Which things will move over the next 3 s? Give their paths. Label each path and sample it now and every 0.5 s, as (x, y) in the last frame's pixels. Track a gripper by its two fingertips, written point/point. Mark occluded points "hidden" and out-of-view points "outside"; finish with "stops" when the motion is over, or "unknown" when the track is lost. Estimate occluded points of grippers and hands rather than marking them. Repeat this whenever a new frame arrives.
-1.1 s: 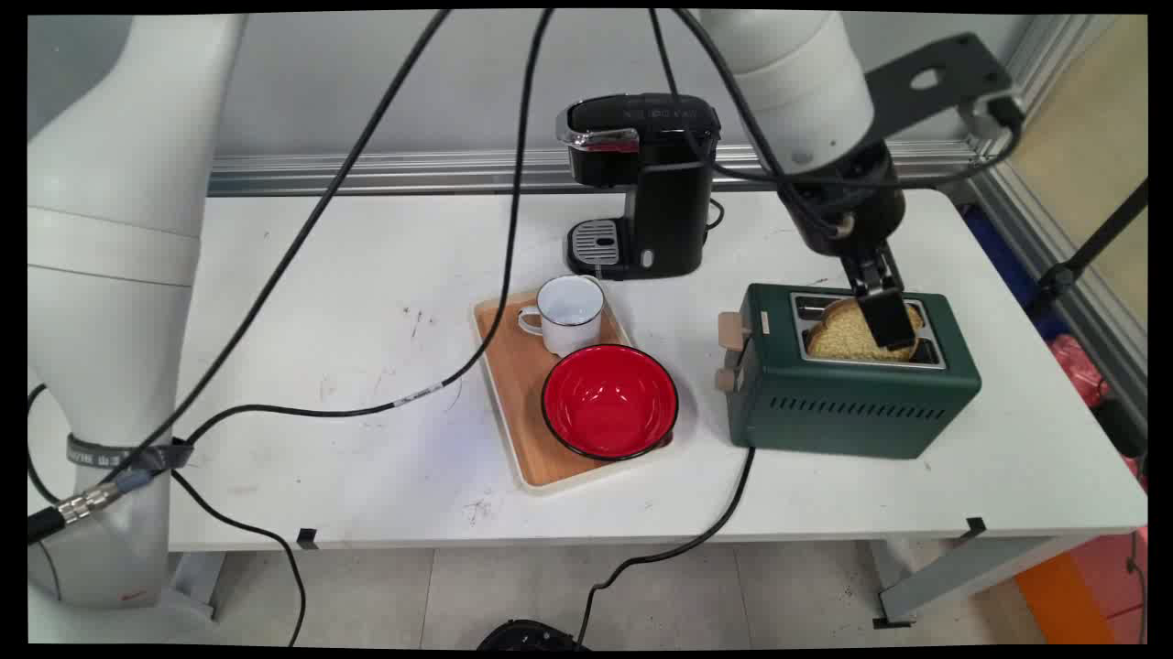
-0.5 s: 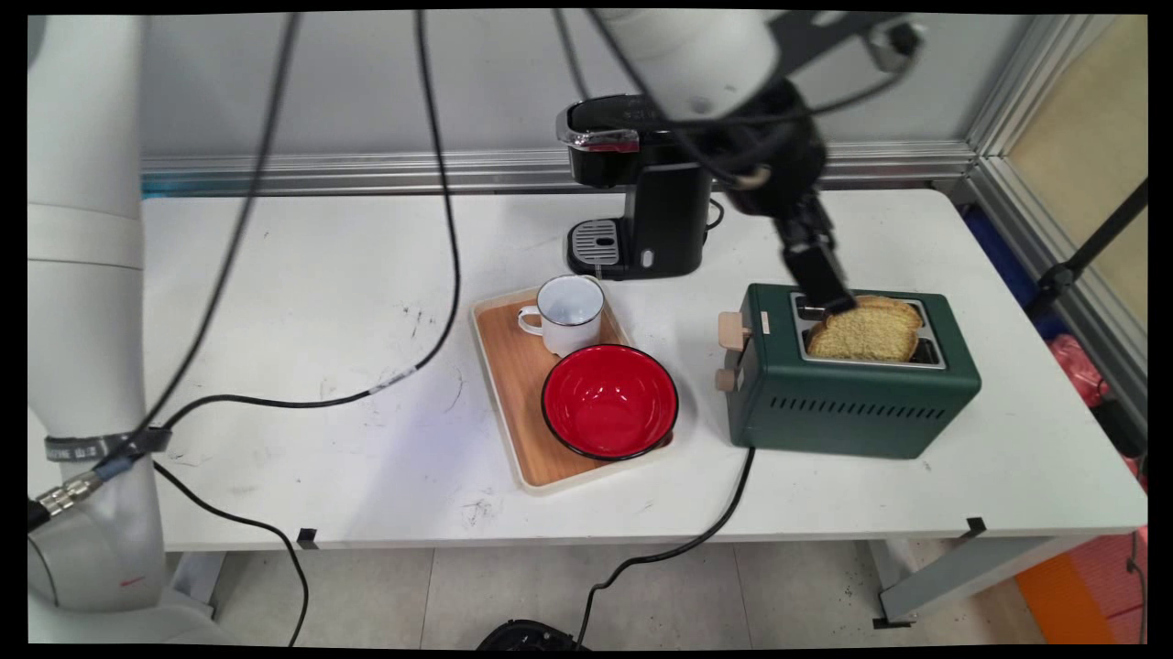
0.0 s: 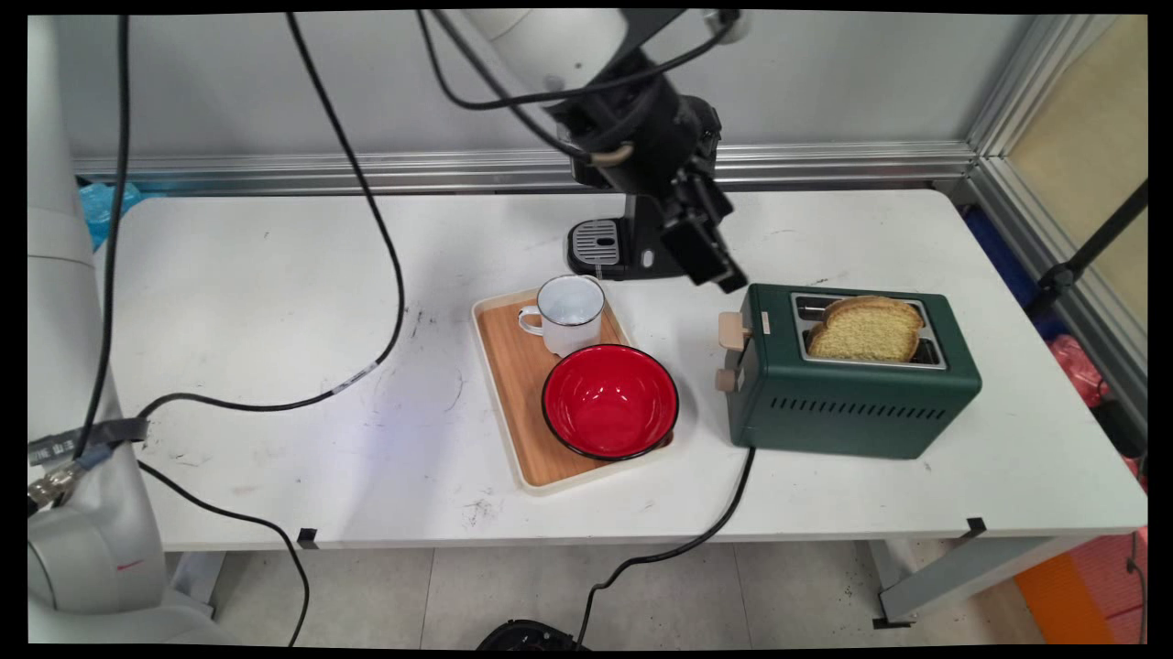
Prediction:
robot gripper: (735, 287)/(731, 276) (711, 301)/(707, 290) (709, 320)/(706, 307) (714, 312)/(711, 301) (729, 322)/(726, 311) (733, 333)/(729, 322) (727, 347)/(723, 336)

